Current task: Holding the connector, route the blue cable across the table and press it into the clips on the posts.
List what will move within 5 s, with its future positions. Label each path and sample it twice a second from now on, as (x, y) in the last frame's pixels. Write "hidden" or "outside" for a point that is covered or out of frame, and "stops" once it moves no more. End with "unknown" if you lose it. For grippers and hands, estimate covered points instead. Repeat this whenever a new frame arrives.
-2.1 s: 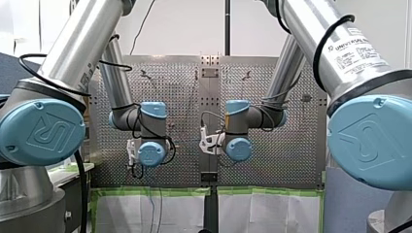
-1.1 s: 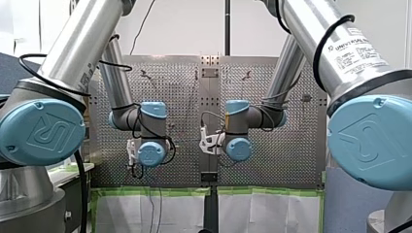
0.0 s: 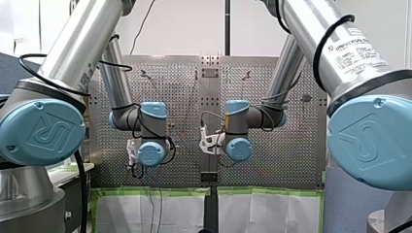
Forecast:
blue cable with connector: (156, 179) (156, 179) (156, 179) (155, 179) (153, 177) (153, 174) (151, 165) (147, 158) (143, 153) (139, 150) (137, 147)
robot's left gripper: (168, 141) (168, 140) (168, 140) (159, 140) (158, 138) (156, 134) (151, 112) (146, 91) (143, 90) (138, 88) (129, 78)
robot's right gripper: (220, 139) (220, 139) (220, 139) (219, 149) (222, 162) (216, 146) (205, 119) (199, 92) (187, 87) (181, 81) (179, 79)

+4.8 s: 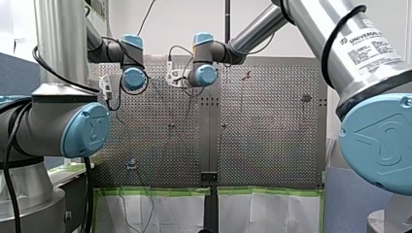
robot's left gripper: (132, 82) (132, 74) (133, 73) (131, 72) (131, 73) (130, 78) (128, 83) (132, 81) (134, 72) (146, 75) (151, 68)
robot's right gripper: (179, 83) (178, 75) (178, 78) (177, 74) (181, 71) (182, 72) (181, 72) (180, 72) (181, 73) stops

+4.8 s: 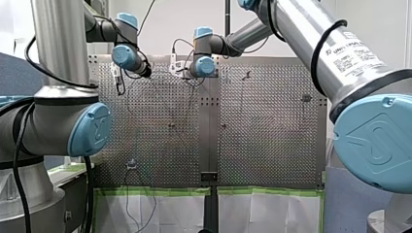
blue cable with connector: (142, 144) (142, 144) (142, 144) (142, 144) (141, 144) (140, 146) (139, 151) (140, 157) (139, 161) (138, 164) (136, 163)
robot's left gripper: (149, 70) (154, 69) (156, 71) (157, 72) (155, 73) (153, 77) (151, 86) (153, 96) (156, 107) (156, 119) (157, 126)
robot's right gripper: (183, 74) (184, 74) (184, 74) (184, 74) (184, 74) (182, 75) (180, 86) (183, 97) (185, 107) (186, 115) (188, 119)

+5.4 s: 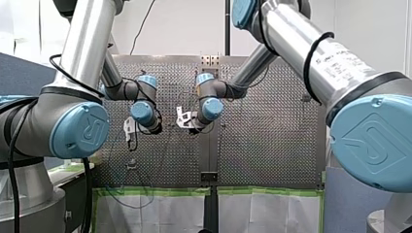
blue cable with connector: (136, 162) (142, 161) (140, 158) (142, 152) (143, 145) (144, 145) (144, 143) (144, 141) (145, 140) (146, 138) (147, 137)
robot's left gripper: (159, 128) (158, 128) (158, 127) (158, 122) (158, 123) (159, 124) (165, 119) (175, 119) (182, 121) (184, 123) (189, 126)
robot's right gripper: (192, 130) (195, 130) (199, 126) (204, 123) (206, 121) (204, 122) (204, 123) (208, 123) stops

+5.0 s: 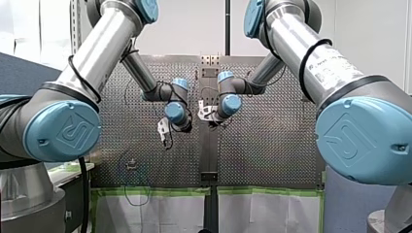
blue cable with connector: (147, 137) (149, 137) (150, 137) (149, 135) (151, 129) (154, 122) (158, 116) (159, 115) (160, 113) (156, 110) (158, 111)
robot's left gripper: (189, 126) (189, 128) (187, 124) (186, 123) (185, 105) (182, 86) (181, 70) (185, 75) (184, 79) (184, 78) (184, 82)
robot's right gripper: (211, 123) (211, 123) (211, 123) (210, 118) (212, 97) (214, 80) (215, 74) (219, 73) (221, 75) (226, 75) (226, 75)

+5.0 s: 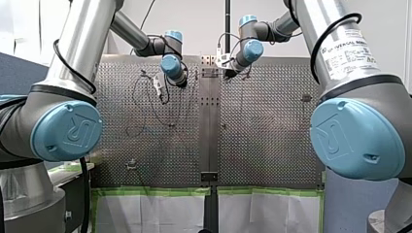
blue cable with connector: (158, 111) (158, 110) (158, 109) (158, 109) (158, 109) (158, 109) (158, 109) (158, 109) (158, 110) (159, 112) (165, 118)
robot's left gripper: (184, 82) (186, 76) (188, 67) (204, 61) (215, 67) (212, 67) (212, 74) (214, 75) (215, 75) (213, 82) (212, 94)
robot's right gripper: (226, 75) (229, 73) (230, 70) (234, 72) (234, 72) (234, 72) (234, 72) (234, 72) (234, 72) (233, 78) (236, 92)

